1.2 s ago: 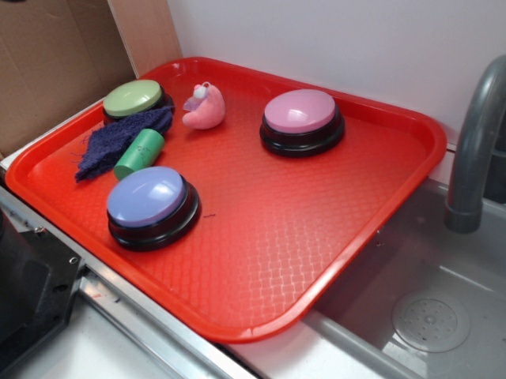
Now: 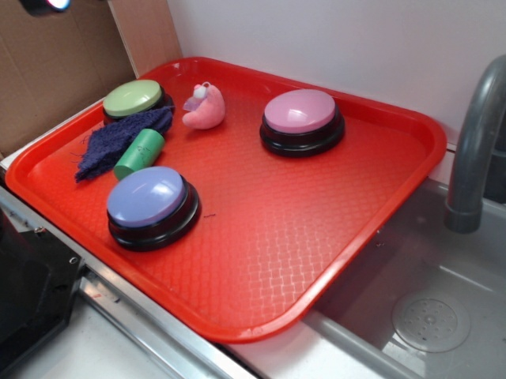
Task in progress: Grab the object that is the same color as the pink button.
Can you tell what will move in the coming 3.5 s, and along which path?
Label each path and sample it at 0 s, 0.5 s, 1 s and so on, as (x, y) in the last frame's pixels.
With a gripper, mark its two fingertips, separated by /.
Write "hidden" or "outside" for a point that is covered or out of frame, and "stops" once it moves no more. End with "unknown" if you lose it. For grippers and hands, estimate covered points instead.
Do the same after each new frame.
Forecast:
pink plush toy: (205, 108) (204, 108) (204, 108) (206, 109) (208, 111) (207, 106) (189, 70) (176, 41)
robot's right gripper: (67, 16)/(120, 0) (127, 59)/(181, 34) (175, 102)/(221, 74) (207, 120)/(251, 94) (216, 115)/(246, 97) (202, 108)/(232, 96) (182, 58)/(210, 52) (177, 52)/(199, 55)

